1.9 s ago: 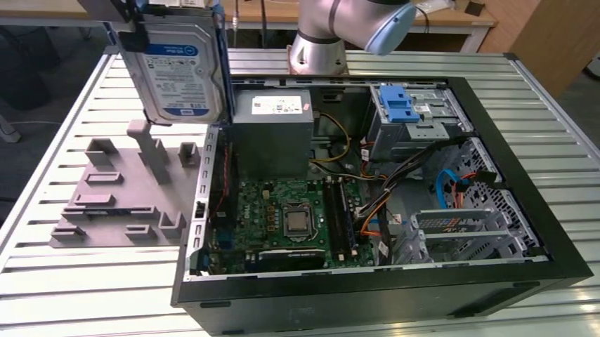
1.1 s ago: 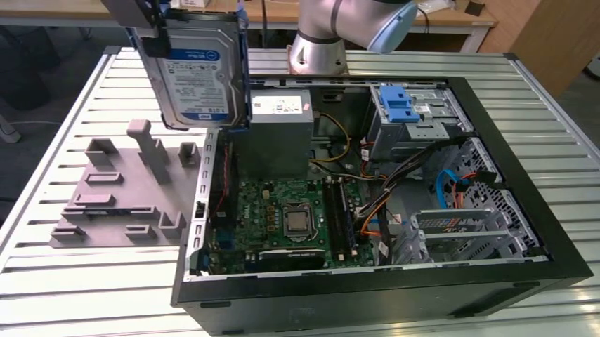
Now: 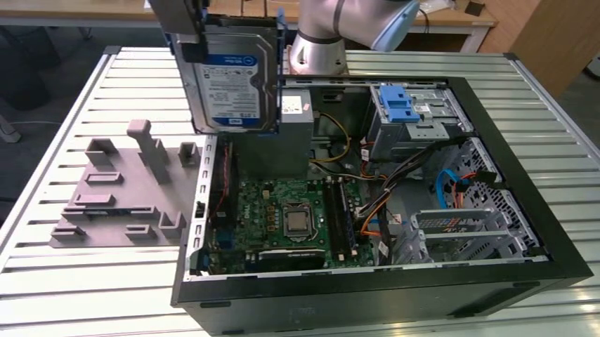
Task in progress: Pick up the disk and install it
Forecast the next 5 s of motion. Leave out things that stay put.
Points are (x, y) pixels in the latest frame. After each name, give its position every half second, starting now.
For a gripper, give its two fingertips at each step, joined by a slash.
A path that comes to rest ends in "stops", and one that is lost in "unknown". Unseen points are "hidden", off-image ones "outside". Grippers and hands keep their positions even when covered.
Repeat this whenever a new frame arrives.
hard disk in blue caddy: (232, 78) (250, 78) (264, 78) (280, 79) (298, 81) (316, 82) (322, 82) (322, 82) (322, 83) (322, 86) (324, 97)
gripper: (205, 49)/(201, 64) (226, 49)/(223, 64) (241, 49)/(239, 64) (252, 51)/(251, 66) (269, 52)/(268, 67) (290, 53)/(290, 68) (295, 53)/(296, 68) (295, 53)/(296, 68) (295, 54)/(296, 69) (296, 57)/(296, 72) (297, 67)/(298, 83)

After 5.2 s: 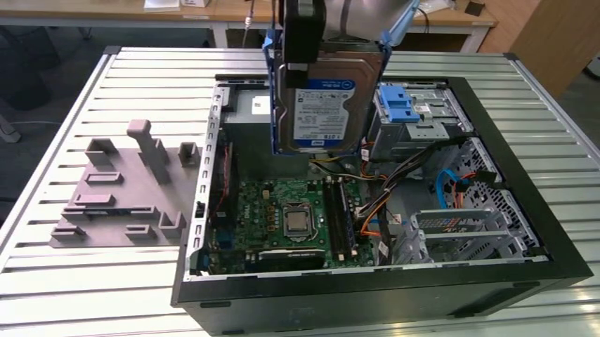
hard disk in blue caddy: (324, 102) (335, 104) (344, 110) (348, 119) (352, 128) (354, 132) (354, 132) (357, 132) (362, 133) (368, 138) (377, 148)
gripper: (297, 71)/(298, 87) (308, 74)/(310, 91) (316, 80)/(318, 97) (319, 95)/(321, 114) (322, 99)/(324, 118) (325, 99)/(328, 118) (325, 99)/(328, 118) (326, 99)/(328, 118) (335, 99)/(338, 118) (339, 103)/(343, 123) (343, 116)/(347, 137)

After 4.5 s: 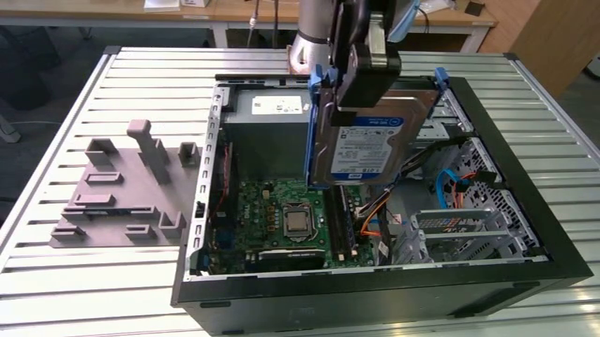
hard disk in blue caddy: (368, 138) (377, 148) (383, 155) (387, 157) (391, 160) (394, 163) (401, 166) (413, 169) (425, 171) (436, 174) (448, 177)
gripper: (339, 103)/(343, 123) (343, 116)/(347, 137) (359, 121)/(364, 142) (367, 130)/(372, 152) (367, 130)/(372, 152) (367, 130)/(372, 152) (369, 130)/(374, 153) (380, 131)/(386, 153) (386, 139)/(392, 163) (402, 142)/(409, 166) (421, 143)/(429, 166)

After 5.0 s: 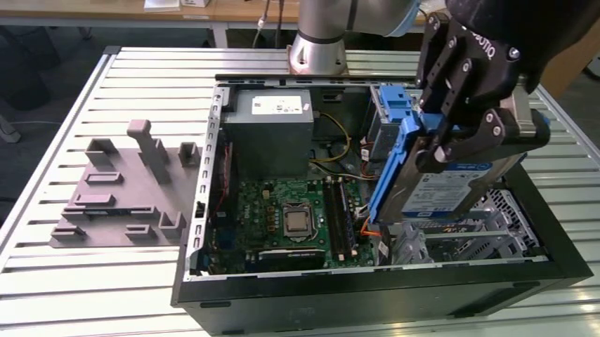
hard disk in blue caddy: (448, 177) (460, 178) (472, 179) (483, 180) (493, 180) (499, 181) (503, 183) (506, 185) (506, 186) (504, 188) (502, 192)
gripper: (421, 143)/(429, 166) (435, 144)/(444, 167) (451, 145)/(461, 168) (461, 146)/(471, 169) (468, 147)/(479, 170) (475, 148)/(487, 171) (479, 150)/(490, 172) (481, 151)/(493, 174) (481, 153)/(493, 175) (480, 155)/(491, 177) (478, 158)/(489, 180)

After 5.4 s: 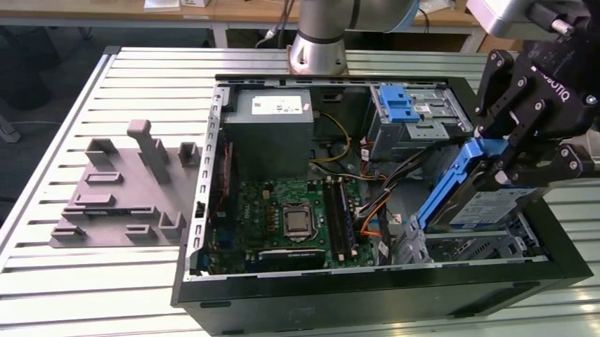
hard disk in blue caddy: (499, 194) (450, 234) stops
gripper: (475, 162)/(486, 184) (471, 163)/(485, 191) (468, 170)/(479, 194) (467, 182)/(471, 192) (465, 192)/(465, 192) (463, 195)/(463, 195) (461, 197)/(461, 197) (463, 197)/(463, 198) (477, 196)/(478, 197) (491, 192)/(492, 193) (496, 186)/(497, 186)

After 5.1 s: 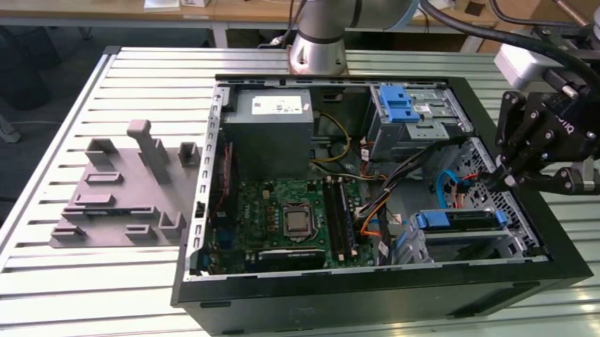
gripper: (497, 185)/(497, 186) (495, 183)/(495, 184) (493, 176)/(493, 177) (492, 174)/(492, 174) (490, 170)/(494, 179) (487, 169)/(491, 178) (483, 165)/(487, 174) (483, 167)/(487, 176) (483, 171)/(486, 179) stops

